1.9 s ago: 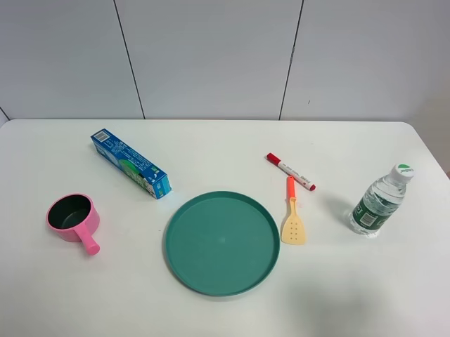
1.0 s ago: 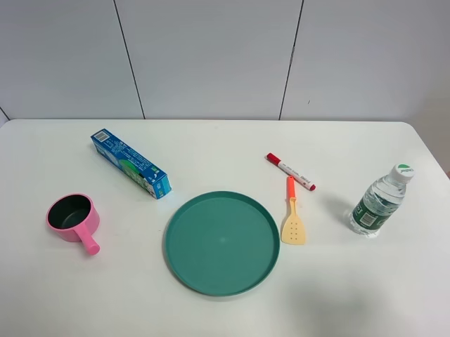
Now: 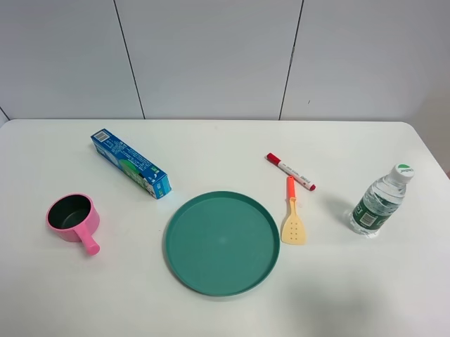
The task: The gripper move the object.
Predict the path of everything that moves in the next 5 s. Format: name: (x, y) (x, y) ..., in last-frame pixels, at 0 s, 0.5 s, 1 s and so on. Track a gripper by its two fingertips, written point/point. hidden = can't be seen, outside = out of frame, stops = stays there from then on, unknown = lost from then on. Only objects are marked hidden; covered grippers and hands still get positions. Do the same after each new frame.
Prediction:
black robot gripper: outside outside outside outside outside (28, 180)/(0, 187) (43, 196)/(0, 202) (56, 204)/(3, 211) (63, 207)/(13, 215) (66, 212)/(23, 224) (65, 217)/(33, 230)

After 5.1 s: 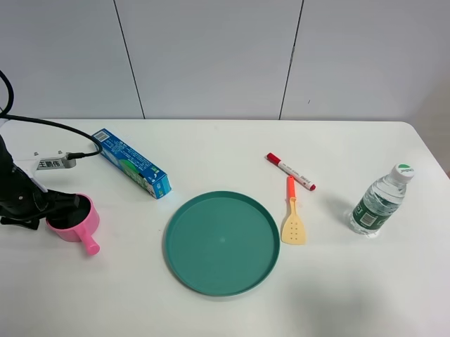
pink toy saucepan: (73, 221) (68, 223) (82, 195) (120, 171) (158, 148) (189, 134) (191, 164) (195, 163) (198, 162) (202, 161) (202, 161)
black robot gripper: (63, 218)/(37, 229) (53, 221)/(45, 224) (66, 192)/(58, 195) (108, 168)/(101, 169) (150, 143)/(143, 143) (184, 129)/(178, 128) (188, 158)/(181, 154) (191, 158)/(180, 152) (195, 158)/(180, 149) (199, 157)/(179, 147) (195, 85)/(157, 70)

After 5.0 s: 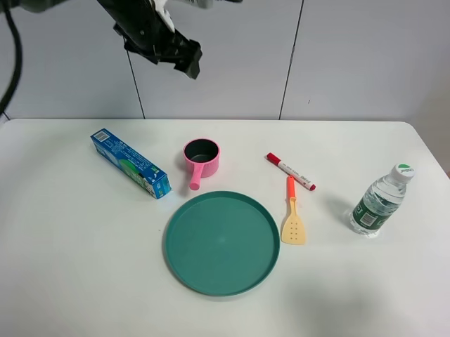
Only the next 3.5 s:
black robot gripper: (195, 79)/(155, 64) (93, 35)/(44, 20) (41, 28)/(0, 14) outside outside outside outside outside

